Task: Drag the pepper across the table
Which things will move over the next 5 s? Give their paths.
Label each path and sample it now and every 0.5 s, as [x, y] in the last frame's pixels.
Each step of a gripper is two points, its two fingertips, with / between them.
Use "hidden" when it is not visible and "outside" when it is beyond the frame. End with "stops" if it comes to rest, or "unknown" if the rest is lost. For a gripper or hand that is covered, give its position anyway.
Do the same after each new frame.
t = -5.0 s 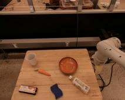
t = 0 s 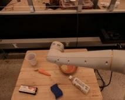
robot's right gripper: [65, 69]/[56, 57] [62, 69]/[53, 58] [59, 69]/[50, 59] [56, 70]/[47, 60] [55, 69]/[47, 59] [49, 70]/[40, 61] [48, 72]/[39, 63] [48, 73]/[39, 64] [48, 74]/[40, 65] [48, 75]/[40, 66] [48, 75]/[40, 66]

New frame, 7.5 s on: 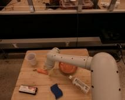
orange carrot-shaped pepper: [42, 72] [42, 72] [42, 72] [42, 72] [41, 72] [40, 73] [40, 74] [41, 74] [42, 75] [42, 76] [44, 77]
robot's right gripper: [49, 75]/[43, 68] [48, 76]/[41, 67] [47, 77]/[42, 66] [46, 77]/[42, 66] [45, 76]/[42, 67] [45, 73]/[45, 70] [45, 72]/[45, 71] [46, 72]/[46, 72] [48, 73]/[47, 72] [49, 74]/[49, 73] [49, 75]/[49, 74]

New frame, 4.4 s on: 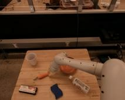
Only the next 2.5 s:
orange carrot-shaped pepper: [42, 76] [44, 77] [44, 78] [44, 79] [45, 80] [46, 81]
robot's right gripper: [48, 74]/[48, 73] [49, 75]/[49, 74] [49, 76]/[49, 75] [50, 77]/[50, 76] [51, 77]/[51, 76] [52, 78]/[52, 77]

